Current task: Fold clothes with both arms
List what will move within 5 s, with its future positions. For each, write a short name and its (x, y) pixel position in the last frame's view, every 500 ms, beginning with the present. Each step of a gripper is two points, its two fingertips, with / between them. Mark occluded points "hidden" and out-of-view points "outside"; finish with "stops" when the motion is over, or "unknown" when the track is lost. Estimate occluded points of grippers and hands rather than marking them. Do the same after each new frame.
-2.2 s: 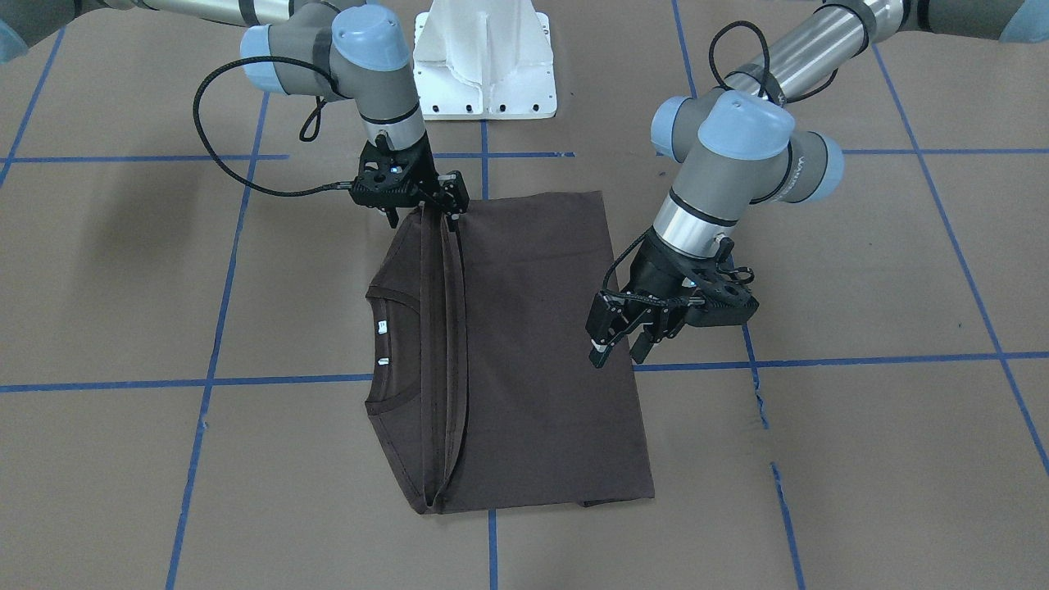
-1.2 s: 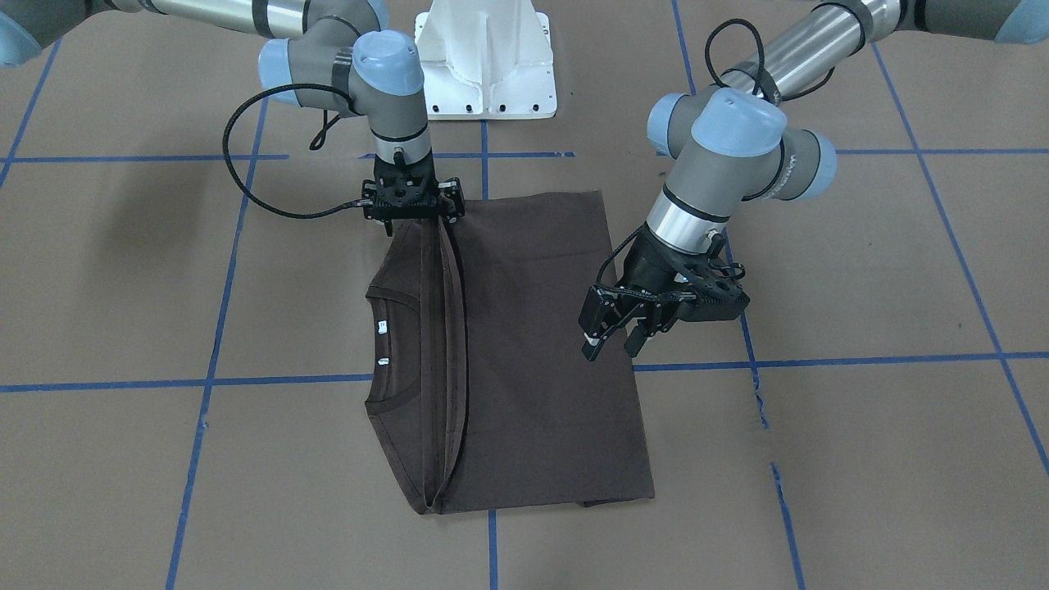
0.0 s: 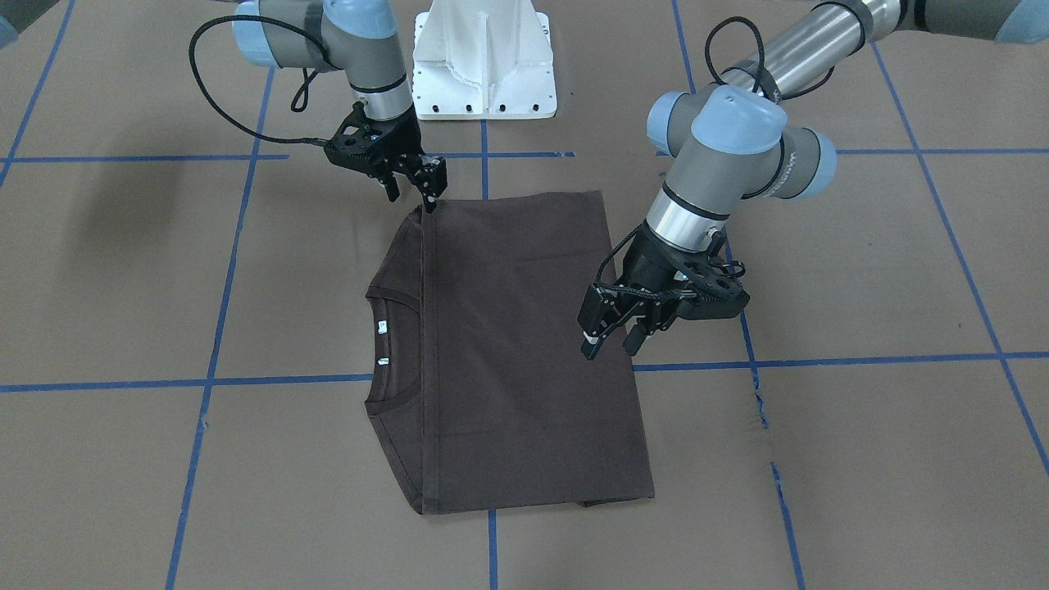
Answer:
dark brown t-shirt: (506, 356) (506, 356) (506, 356) (506, 356) (506, 356) (505, 353) (501, 345) (499, 341) (497, 336) (495, 328) (493, 321)
robot's left gripper: (626, 353)/(587, 356) (626, 353)/(587, 356) (626, 353)/(587, 355) (626, 353)/(587, 355) (625, 352)/(587, 355) (621, 342)/(582, 344) (601, 250)/(570, 252) (597, 206)/(572, 211) (607, 197)/(582, 203) (597, 195)/(585, 199) (581, 178)/(580, 178)
robot's right gripper: (432, 212)/(395, 201) (440, 217)/(410, 204) (439, 222)/(409, 208) (434, 223)/(411, 213) (422, 219)/(422, 219) (422, 212)/(422, 212) (420, 193)/(419, 193) (421, 187)/(421, 187) (421, 187)/(421, 187) (421, 187)/(420, 187) (422, 174)/(422, 174)

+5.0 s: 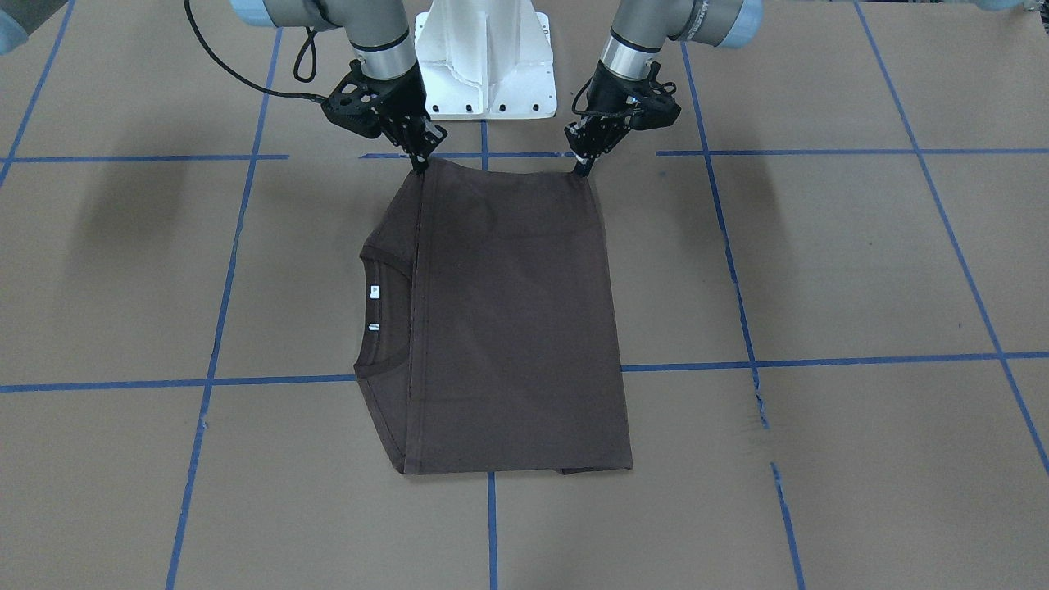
dark brown t-shirt: (493, 321) (484, 294) (478, 284) (475, 308) (472, 333) (470, 344) stops
robot's left gripper: (581, 178)/(580, 178) (567, 124)/(567, 124) (580, 177)/(579, 177) (595, 270)/(595, 270) (648, 401)/(633, 405) (701, 412)/(644, 425) (614, 347)/(560, 350) (553, 331)/(543, 330) (529, 338)/(529, 338) (555, 421)/(555, 421) (594, 482)/(594, 482)
robot's right gripper: (422, 174)/(422, 174) (414, 131)/(414, 131) (394, 195)/(393, 195) (388, 292)/(388, 291) (392, 412)/(383, 409) (367, 459)/(314, 443) (343, 429)/(282, 413) (335, 422)/(275, 406) (339, 418)/(280, 402) (342, 413)/(284, 398) (356, 403)/(300, 387)

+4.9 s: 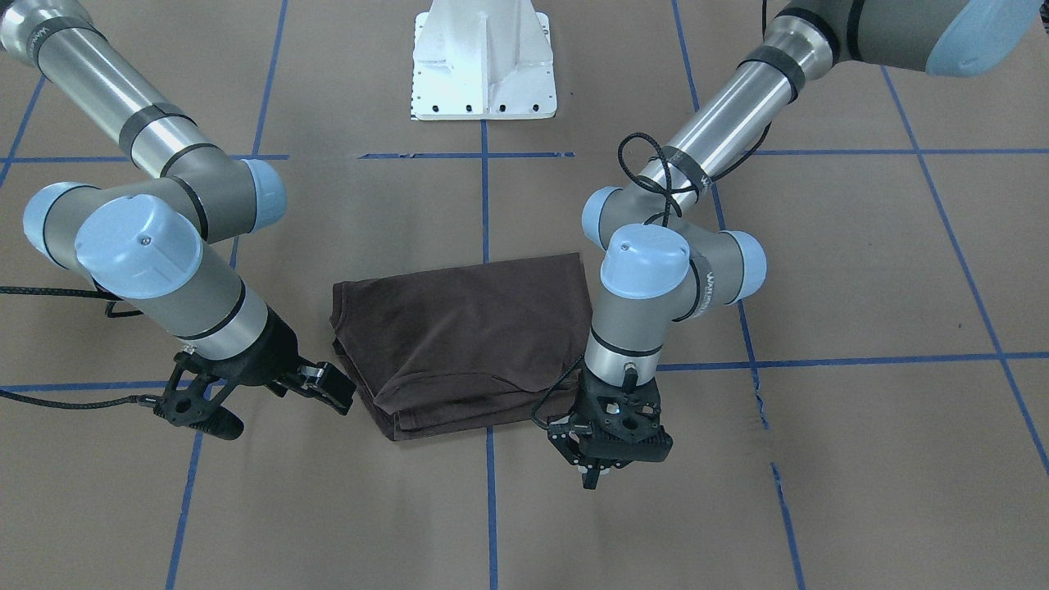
robot's left gripper: (591, 486)/(590, 486) (637, 422)/(637, 422) (923, 411)/(919, 410) outside outside outside outside/(1044, 229) outside outside outside outside
robot's right gripper: (349, 407)/(292, 391) (355, 393)/(299, 377) (157, 427)/(91, 419) outside outside outside outside outside outside outside outside

